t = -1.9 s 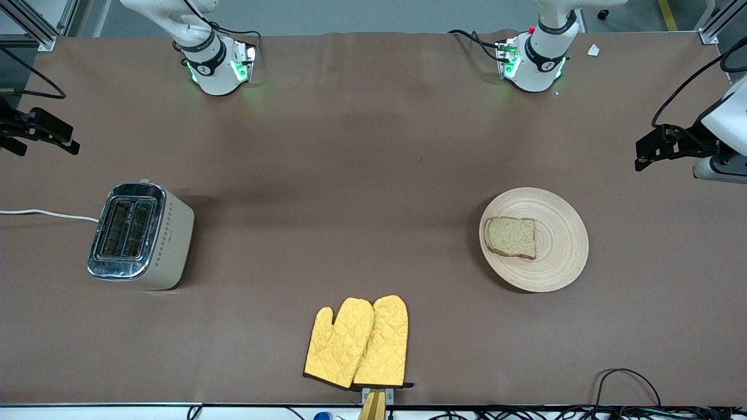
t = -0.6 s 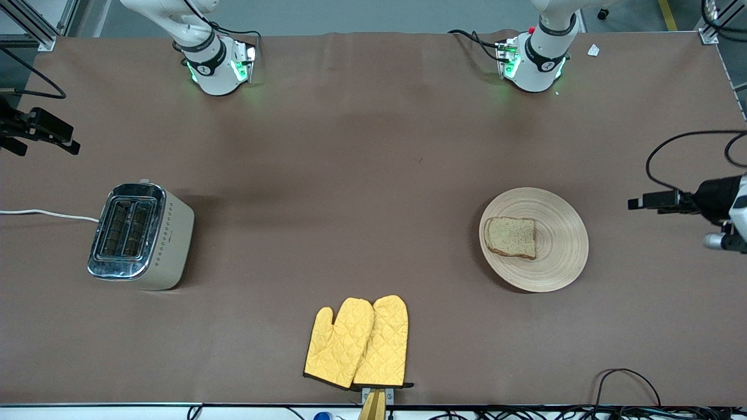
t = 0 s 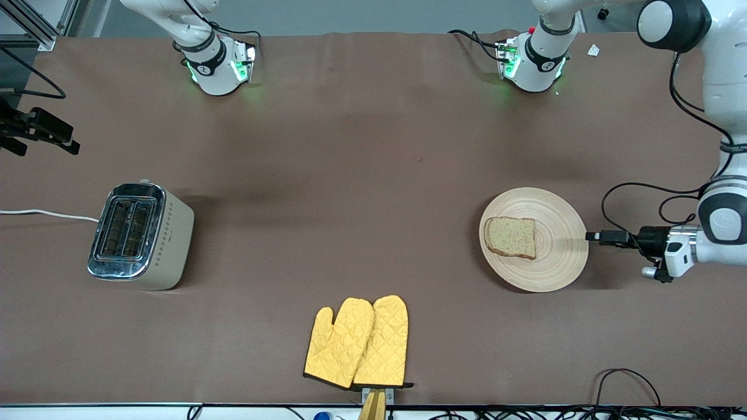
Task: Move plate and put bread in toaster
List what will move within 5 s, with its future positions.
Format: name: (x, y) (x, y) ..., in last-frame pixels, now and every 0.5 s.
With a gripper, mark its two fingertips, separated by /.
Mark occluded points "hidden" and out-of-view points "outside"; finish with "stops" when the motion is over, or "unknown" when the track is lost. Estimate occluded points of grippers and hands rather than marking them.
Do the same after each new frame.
round wooden plate: (533, 239) (533, 239) (533, 239) (521, 237) (474, 239) (393, 248) (327, 248) (299, 238) stops
slice of bread: (511, 237) (511, 237) (511, 237) (498, 233) (451, 234) (371, 245) (307, 248) (279, 239) stops
robot's left gripper: (586, 237)/(599, 241) (569, 238)/(579, 244) (565, 236)/(569, 242) (560, 238)/(561, 240) (510, 243)/(511, 244) (424, 252)/(426, 253) (357, 241)/(360, 242) (331, 228)/(334, 229) (330, 234)/(342, 237) (370, 259)/(390, 264) (456, 265)/(479, 273)
robot's right gripper: (27, 152)/(76, 150) (27, 152)/(76, 150) (27, 152)/(76, 150) (27, 152)/(76, 150) (27, 152)/(76, 150) (34, 157)/(82, 156) (74, 193)/(115, 191) (150, 231)/(187, 229) (205, 238)/(238, 239) (227, 244)/(258, 246) (241, 239)/(268, 241)

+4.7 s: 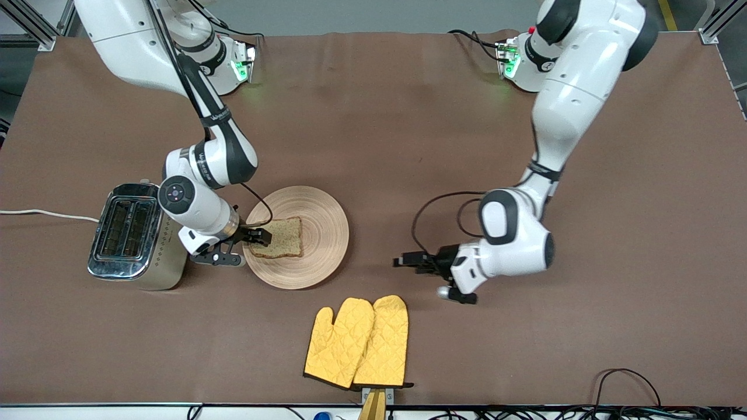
slice of bread: (277, 238) (277, 238) (277, 238) (277, 238) (278, 239) (273, 241) (250, 238) (204, 221) (138, 204) (124, 206) (124, 219)
robot's left gripper: (393, 263)/(413, 269) (485, 259)/(511, 268) (562, 226)/(601, 240) (612, 206)/(660, 213) (635, 184)/(686, 187) (632, 173)/(685, 178) (638, 174)/(691, 175) (637, 173)/(689, 175) (636, 173)/(687, 175) (642, 174)/(694, 175) (641, 175)/(693, 175)
robot's right gripper: (234, 241)/(264, 244) (241, 239)/(267, 241) (245, 239)/(263, 241) (250, 240)/(257, 241) (252, 240)/(253, 240) (249, 240)/(250, 240) (235, 229)/(236, 229) (175, 211)/(177, 212) (109, 190)/(111, 190) (77, 189)/(78, 190) (88, 204)/(90, 204)

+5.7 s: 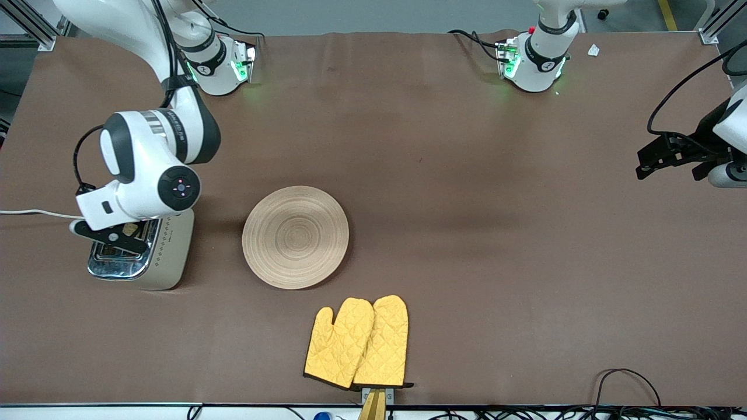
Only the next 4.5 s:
robot's right gripper: (96, 205)/(97, 205) (102, 200)/(104, 200) (103, 203)/(104, 204) (101, 215)/(102, 215) (93, 217)/(109, 220) (76, 216)/(121, 226) (81, 209)/(127, 222) (82, 171)/(130, 189) (53, 147)/(103, 158) (27, 158)/(78, 158)

